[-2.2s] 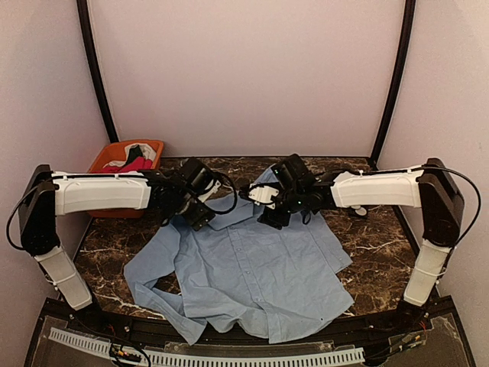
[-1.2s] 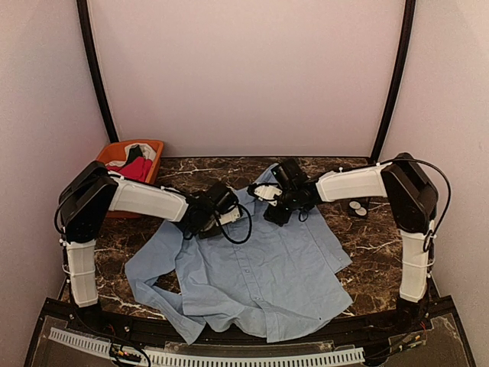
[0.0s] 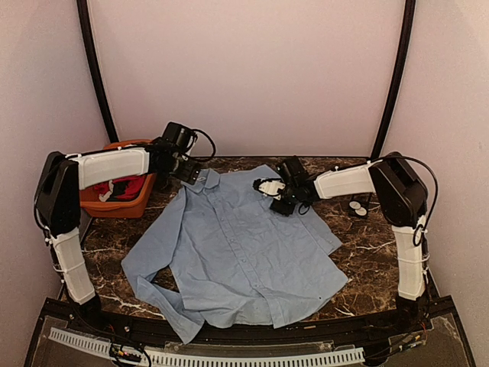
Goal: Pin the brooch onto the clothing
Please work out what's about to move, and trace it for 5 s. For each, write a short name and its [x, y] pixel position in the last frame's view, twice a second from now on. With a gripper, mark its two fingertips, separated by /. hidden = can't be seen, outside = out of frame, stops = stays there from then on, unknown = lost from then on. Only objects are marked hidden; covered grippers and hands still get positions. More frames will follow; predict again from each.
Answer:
light blue button-up shirt: [238, 252] [248, 248] [252, 247] stops
robot's left gripper: [169, 161]/[195, 173] [177, 186]/[203, 204] [170, 212]/[193, 232] [175, 218]/[195, 233] [183, 226]/[194, 234] [186, 223]/[186, 224] [153, 194]/[155, 195] [139, 193]/[160, 209] [132, 181]/[161, 195] [153, 193]/[182, 208] [166, 199]/[194, 215]
robot's right gripper: [276, 207]/[283, 190] [284, 193]/[293, 176] [250, 209]/[257, 188] [247, 239]/[252, 218] [249, 243]/[254, 223] [250, 246]/[255, 226] [251, 247]/[255, 227] [253, 249]/[257, 229] [258, 209]/[268, 189] [291, 183]/[311, 165] [317, 187]/[338, 176]

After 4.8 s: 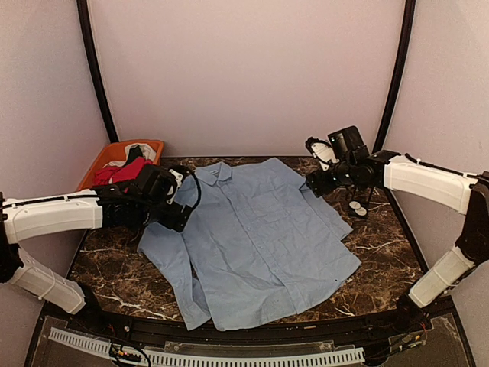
robot's left gripper: [160, 197]/[188, 213] [169, 200]/[197, 216] [172, 202]/[200, 218] [172, 204]/[200, 220] [171, 205]/[199, 222] [172, 206]/[200, 222] [173, 208]/[201, 224] stops
robot's right gripper: [308, 183]/[329, 170] [331, 191]/[350, 184] [350, 209]/[368, 207] [346, 200]/[364, 199] [346, 200]/[364, 199] [348, 203]/[364, 202] [350, 203]/[362, 203] [350, 203]/[361, 202] [352, 188]/[361, 188] [349, 201]/[361, 201] [349, 202]/[361, 202]

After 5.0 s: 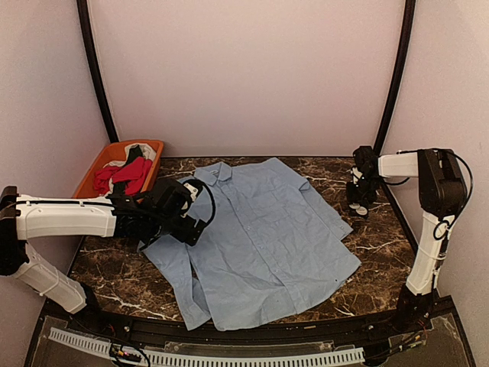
round white brooch: [355, 205] [355, 214] [355, 223] [355, 223] [355, 223] [355, 224] [361, 239] [376, 283] [379, 295] stops
robot's left gripper: [175, 209]/[202, 227] [174, 209]/[202, 226] [174, 209]/[202, 226] [175, 209]/[202, 227] [176, 210]/[204, 228] [176, 210]/[204, 227] [176, 211]/[204, 228] [176, 211]/[204, 228] [178, 211]/[206, 229] [180, 210]/[208, 229] [186, 209]/[213, 229]
robot's right gripper: [349, 202]/[361, 202] [349, 202]/[361, 202] [350, 202]/[360, 202] [342, 206]/[357, 205] [349, 218]/[364, 218] [350, 221]/[363, 221] [351, 221]/[363, 221] [352, 220]/[366, 220] [349, 212]/[366, 211] stops

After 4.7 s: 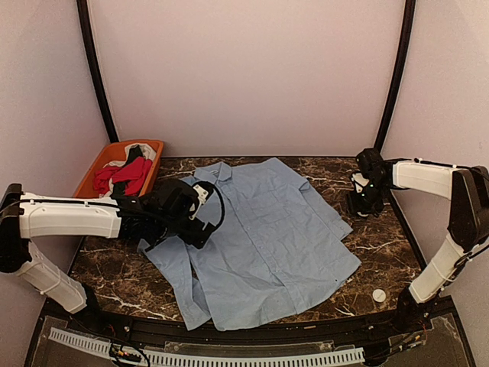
robot's right gripper: [348, 213]/[365, 211] [346, 212]/[364, 212] [350, 222]/[369, 228] [348, 245]/[368, 251] [349, 260]/[379, 266] [348, 265]/[376, 283] [359, 277]/[381, 301] [352, 286]/[379, 307] [355, 272]/[379, 295] [353, 257]/[382, 276] [341, 248]/[372, 264]

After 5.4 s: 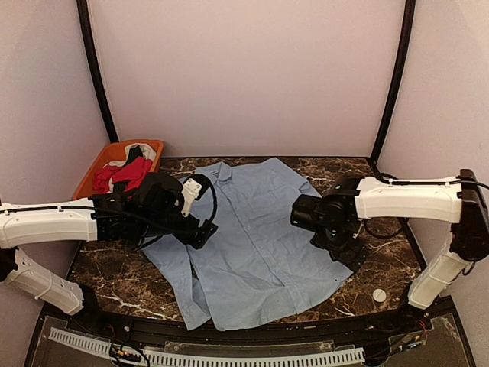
robot's right gripper: [329, 245]/[357, 264] [353, 228]/[378, 255] [356, 234]/[371, 264] [332, 231]/[358, 253] [349, 260]/[373, 284] [366, 279]/[389, 302] [366, 272]/[386, 297] [372, 272]/[389, 298] [367, 266]/[384, 291] [366, 267]/[382, 292] [368, 260]/[382, 287]

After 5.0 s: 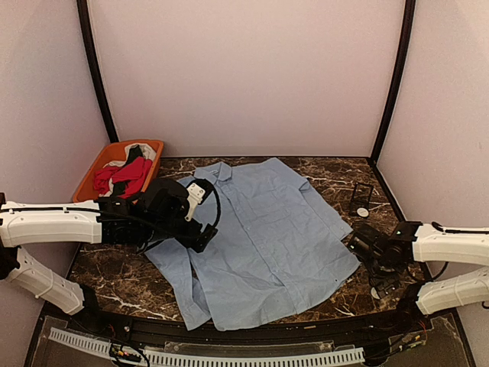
robot's right gripper: [368, 259]/[383, 286] [366, 262]/[380, 288] [366, 278]/[382, 302] [369, 276]/[383, 295] [370, 280]/[378, 291] [375, 275]/[383, 285] [380, 285]/[385, 291] [380, 283]/[385, 288] [377, 282]/[381, 286] [376, 284]/[379, 287] [378, 287]/[378, 287]

